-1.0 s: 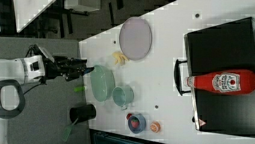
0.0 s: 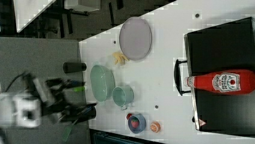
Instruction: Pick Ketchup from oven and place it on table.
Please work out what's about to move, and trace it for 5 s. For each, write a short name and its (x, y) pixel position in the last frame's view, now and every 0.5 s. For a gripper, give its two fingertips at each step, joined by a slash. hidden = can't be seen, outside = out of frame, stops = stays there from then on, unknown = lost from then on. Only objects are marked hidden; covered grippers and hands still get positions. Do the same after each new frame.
red plush ketchup bottle: (224, 82) (224, 82) (224, 82) (227, 81) (232, 80) (202, 71) (140, 55) (140, 64) (146, 74) (149, 78) (151, 79)
black robot gripper: (85, 83)/(97, 104) (136, 75)/(144, 100) (187, 66)/(191, 96) (206, 67)/(209, 94) (215, 71)/(218, 92) (190, 66)/(194, 84) (132, 51)/(139, 68) (134, 60)/(141, 74) (142, 72)/(149, 82) (140, 70)/(148, 81) (135, 63)/(144, 75)

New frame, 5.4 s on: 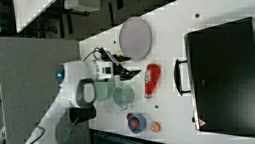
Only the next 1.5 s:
black robot gripper: (131, 58)/(141, 71) (114, 61)/(123, 76) (96, 65)/(105, 82) (87, 66)/(95, 85)

